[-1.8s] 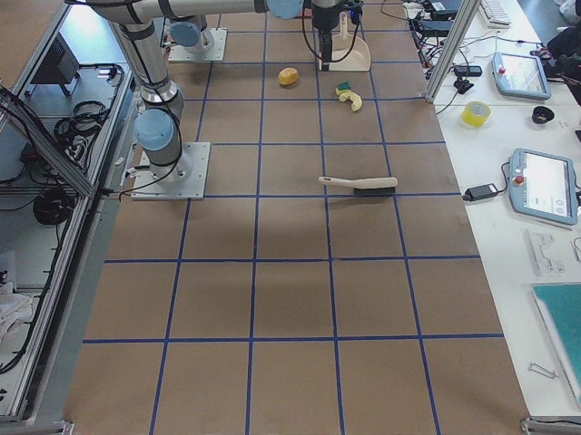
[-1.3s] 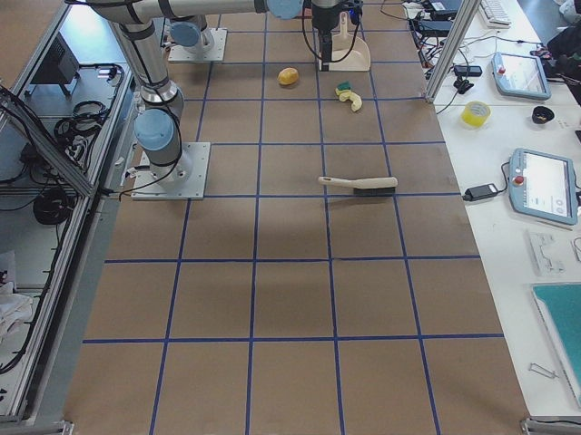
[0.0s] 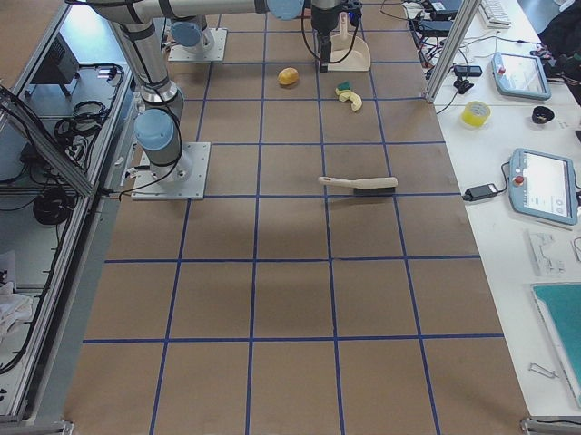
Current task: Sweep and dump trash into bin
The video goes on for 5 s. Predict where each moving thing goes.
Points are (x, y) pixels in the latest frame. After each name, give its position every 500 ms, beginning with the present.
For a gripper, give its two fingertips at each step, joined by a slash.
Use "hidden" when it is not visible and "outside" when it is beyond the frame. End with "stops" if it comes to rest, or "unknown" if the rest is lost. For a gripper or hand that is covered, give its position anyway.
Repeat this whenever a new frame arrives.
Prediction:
robot's left gripper: outside outside outside outside outside outside/(346, 2) (339, 11)/(358, 13) (337, 16)/(355, 18) (335, 19)/(353, 21) (336, 25)/(353, 25) (337, 26)/(352, 26)
robot's right gripper: (322, 54)/(324, 71) (322, 54)/(324, 71) (326, 60)/(329, 78) (343, 96)/(346, 116) (355, 144)/(359, 165) (348, 165)/(352, 186) (335, 171)/(339, 190) (331, 173)/(335, 190) (326, 176)/(329, 191) (327, 179)/(329, 189) (329, 181)/(330, 187)

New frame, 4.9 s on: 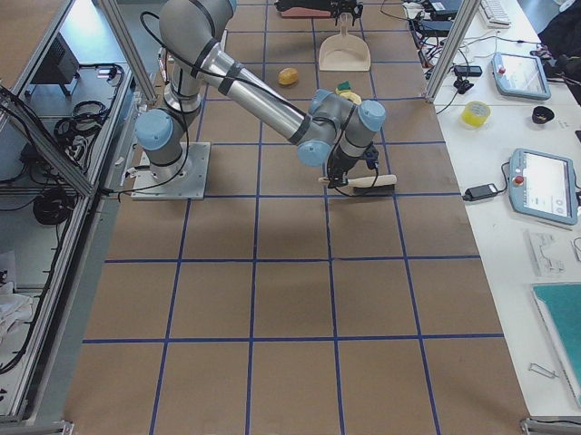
beige hand brush with black bristles: (364, 183) (366, 179) (365, 166) (361, 140) (354, 127) (347, 115) (341, 102) (346, 87) (351, 72) stops
beige dustpan: (344, 51) (345, 50) (347, 50) (349, 50) (350, 54) (351, 57) stops
green and yellow sponge: (343, 88) (343, 88) (343, 88) hidden hidden hidden (344, 87) hidden hidden hidden (340, 59)
pale yellow croissant-shaped piece: (352, 100) hidden hidden hidden hidden hidden (350, 96) hidden hidden hidden (355, 64)
robot's left gripper: (336, 26)/(353, 26) (341, 29)/(349, 29) (344, 26)/(351, 26) (347, 27)/(354, 27) (347, 34)/(354, 34) stops
robot's right gripper: (328, 181)/(330, 188) (330, 180)/(331, 186) (331, 167)/(333, 172) (326, 135)/(327, 139) (315, 105)/(315, 109) (309, 97)/(309, 101) (308, 89)/(306, 93) (309, 71)/(308, 76) (316, 58)/(316, 63) (322, 56)/(321, 61) (322, 64)/(321, 69)

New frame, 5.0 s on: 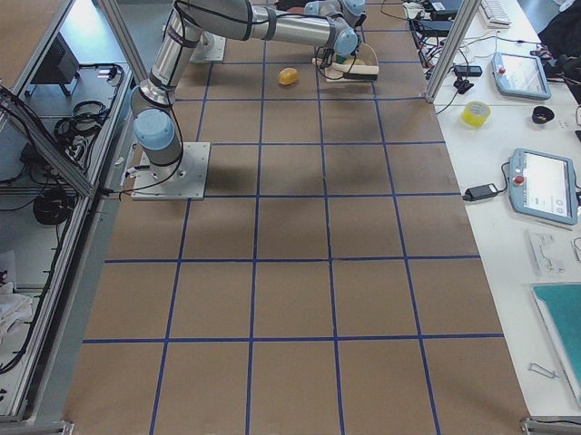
beige hand brush with black bristles: (352, 71) (331, 77) (310, 82) (289, 88) (281, 85) (279, 81) (283, 78) (287, 74) (293, 68) (298, 62) (301, 66)
beige dustpan: (352, 60) (343, 55) (335, 50) (326, 45) (310, 46) (302, 49) stops
orange potato-shaped lump: (288, 76) (288, 76) (288, 76) (288, 76) (288, 76) (289, 75) (291, 73) (292, 68) (294, 63) (296, 57) (297, 57)
green and yellow sponge: (340, 59) (332, 54) (323, 50) (315, 45) (300, 46) (292, 49) (291, 53) hidden hidden hidden hidden
pale yellow croissant-shaped piece: (355, 64) (346, 60) (338, 55) (329, 50) (314, 52) (306, 54) (305, 58) (306, 59) (307, 57) stops
robot's left gripper: (346, 34)/(352, 34) (344, 33)/(351, 32) (343, 24)/(350, 24) (327, 19)/(334, 20) (305, 21)/(312, 21) (297, 23)/(303, 23) (296, 28)/(303, 28) stops
robot's right gripper: (322, 65)/(321, 70) (309, 70)/(309, 74) (280, 74)/(279, 77) (259, 75)/(257, 78) (249, 66)/(246, 69) (250, 64)/(247, 67) (253, 63)/(251, 67) (259, 62)/(258, 66) (266, 61)/(265, 65) stops

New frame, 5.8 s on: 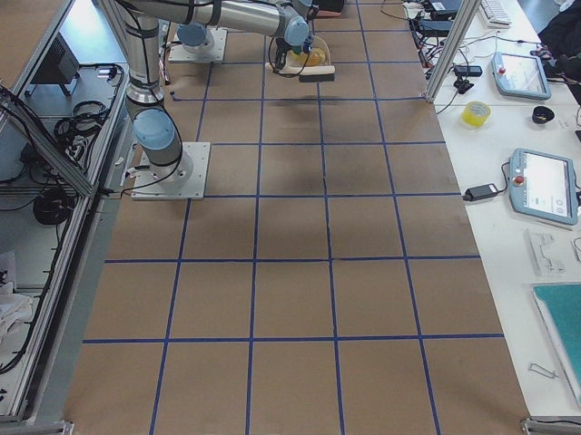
beige hand brush with black bristles: (307, 73) (326, 109) (343, 144) (350, 170) (350, 175) (349, 180) stops
beige dustpan: (304, 52) (321, 25) (332, 7) hidden hidden hidden hidden hidden hidden hidden hidden
orange potato-shaped lump: (298, 56) (319, 31) (334, 14) hidden hidden hidden hidden hidden hidden hidden hidden
pale yellow croissant-shaped piece: (315, 55) (332, 28) (343, 10) hidden hidden hidden hidden hidden hidden hidden hidden
robot's left gripper: (308, 19)/(315, 19) (318, 2)/(326, 2) outside outside outside outside outside outside outside outside outside
robot's right gripper: (282, 78)/(281, 83) (297, 107)/(296, 111) (308, 142)/(308, 148) (313, 168)/(313, 174) (313, 176)/(314, 182) (313, 178)/(313, 184) (313, 179)/(313, 185) (314, 179)/(314, 186) (317, 170)/(319, 189) (329, 154)/(330, 175) (329, 109)/(331, 128)

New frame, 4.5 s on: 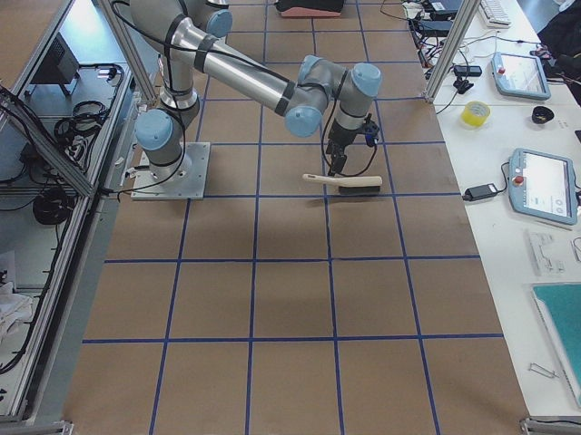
beige dustpan: hidden hidden hidden hidden hidden (357, 28) (354, 35) (352, 43) (350, 47) (348, 49) (346, 50)
robot's left gripper: outside outside outside outside outside (357, 3)/(364, 3) (350, 17)/(357, 17) (348, 22)/(355, 22) (347, 26)/(354, 26) stops
robot's right gripper: (328, 155)/(330, 175) (329, 110)/(331, 130) (328, 62)/(329, 79) (320, 54)/(321, 72) (326, 54)/(327, 72) (334, 49)/(336, 68) stops

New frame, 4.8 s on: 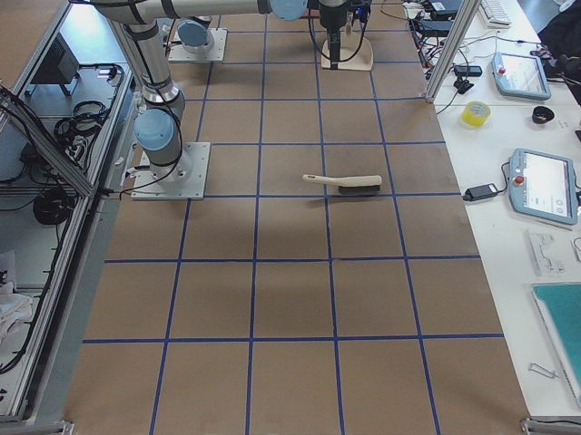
robot's left gripper: (345, 26)/(352, 27) (343, 24)/(349, 25) (342, 26)/(349, 27) (343, 27)/(349, 28) (343, 25)/(352, 26) (345, 12)/(358, 14) outside outside (336, 2)/(345, 11) outside outside

